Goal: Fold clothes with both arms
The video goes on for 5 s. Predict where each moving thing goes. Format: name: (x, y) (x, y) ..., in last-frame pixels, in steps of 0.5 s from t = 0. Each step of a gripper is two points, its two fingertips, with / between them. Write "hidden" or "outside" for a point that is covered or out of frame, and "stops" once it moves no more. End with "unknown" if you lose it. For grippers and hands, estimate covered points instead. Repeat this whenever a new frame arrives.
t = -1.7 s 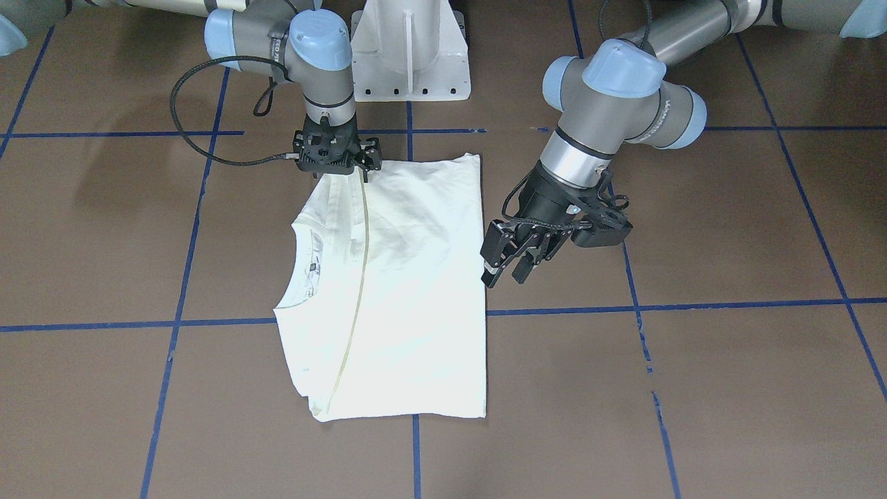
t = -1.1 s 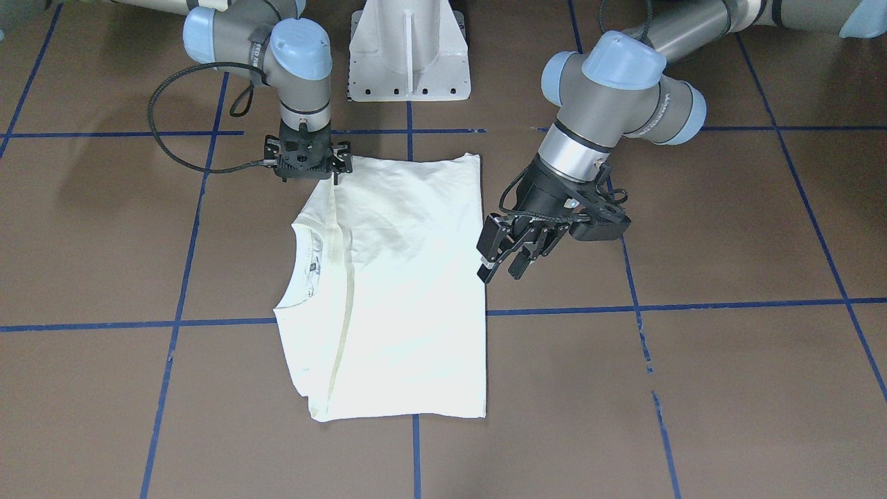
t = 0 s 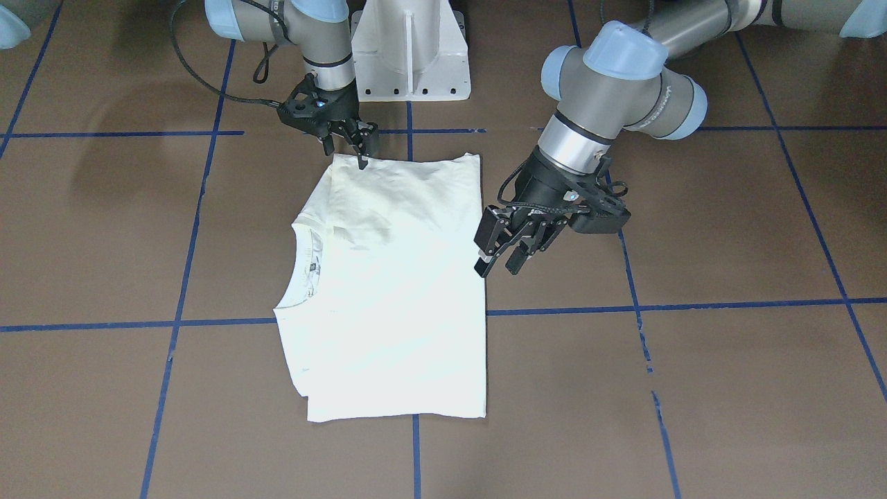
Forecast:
robot's left gripper: (508, 274)/(479, 276) (508, 273)/(479, 276) (507, 273)/(478, 275) (506, 272)/(478, 275) (504, 266)/(476, 269) (491, 194)/(462, 193) (484, 155)/(449, 154) (486, 153)/(456, 157) (484, 157)/(459, 161) stops
robot's right gripper: (362, 168)/(330, 156) (351, 177)/(329, 163) (345, 181)/(324, 166) (340, 178)/(330, 170) (339, 170)/(338, 170) (334, 160)/(333, 159) stops

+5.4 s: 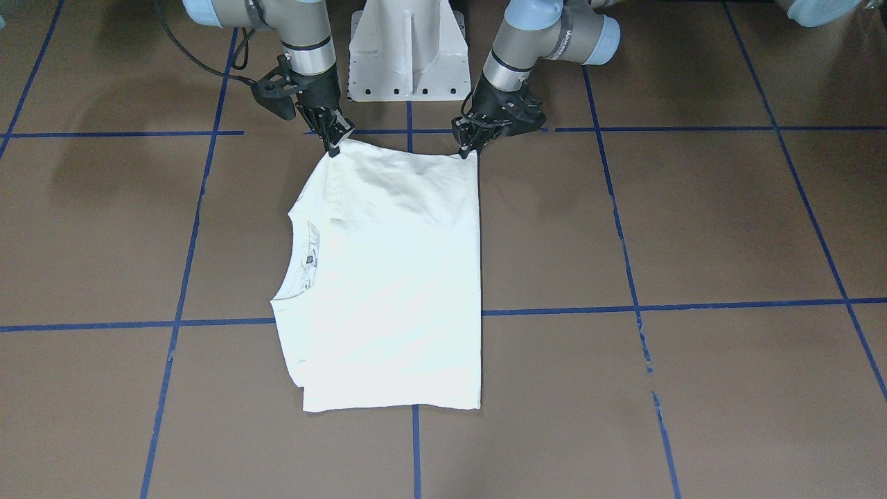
white t-shirt: (388, 281) (391, 274) (397, 249) (400, 241) (400, 242) (399, 259) (398, 275) (398, 279) (398, 288) (398, 298) (397, 301)
robot's left gripper: (473, 156)/(461, 158) (467, 141)/(466, 141) (462, 110)/(462, 110) (461, 94)/(460, 95) (476, 138)/(476, 138) (480, 195)/(479, 195) (479, 237)/(478, 237) (477, 268)/(476, 268) (469, 301)/(468, 301) (468, 311)/(463, 312) (491, 302)/(482, 305)
robot's right gripper: (334, 156)/(333, 156) (335, 153)/(334, 152) (342, 129)/(341, 129) (342, 120)/(341, 120) (328, 153)/(327, 152) (316, 204)/(315, 203) (320, 243)/(319, 242) (323, 273)/(322, 272) (321, 298)/(320, 297) (317, 308)/(316, 307) (316, 311)/(314, 310)

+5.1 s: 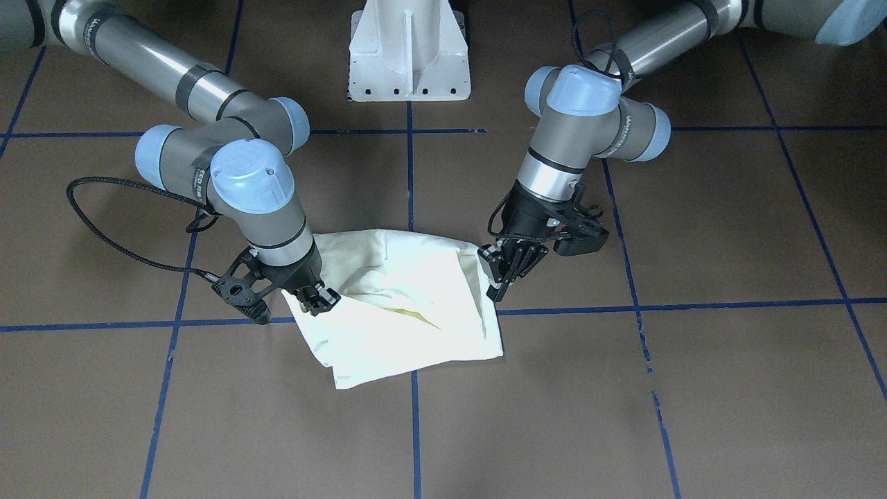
robot's left gripper: (496, 299)/(495, 299) (487, 289)/(487, 289) (465, 265)/(465, 265) (458, 223)/(458, 223) (469, 191)/(469, 191) (440, 213)/(440, 213) (427, 241)/(426, 241) (448, 245)/(448, 245) (468, 241)/(468, 241) (481, 230)/(481, 230) (557, 200)/(556, 200)
robot's right gripper: (316, 312)/(314, 311) (316, 312)/(315, 311) (319, 312)/(317, 311) (321, 312)/(320, 311) (323, 315)/(318, 312) (325, 339)/(289, 320) (325, 338)/(279, 314) (325, 338)/(279, 314) (328, 335)/(282, 312) (311, 322)/(266, 300) (213, 288)/(167, 272)

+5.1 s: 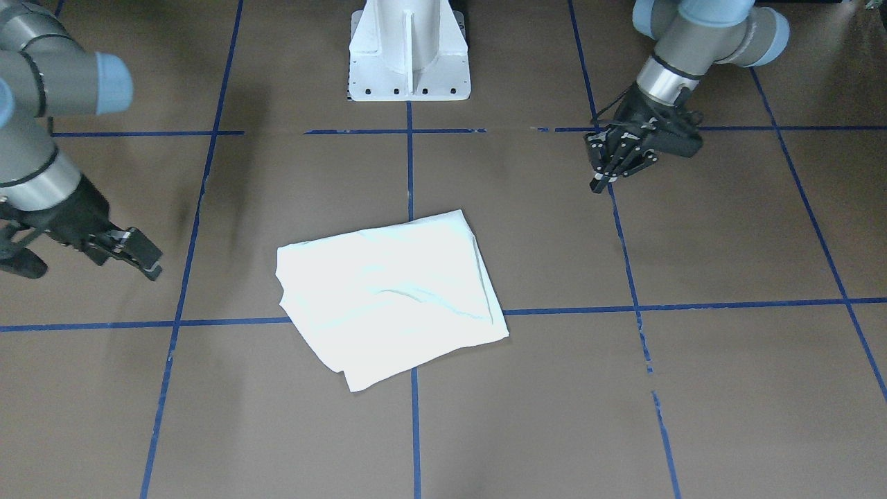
robot's left gripper: (589, 194)/(588, 194) (749, 182)/(749, 182) outside outside outside outside outside outside stops
robot's right gripper: (163, 277)/(114, 263) outside outside outside outside outside outside stops

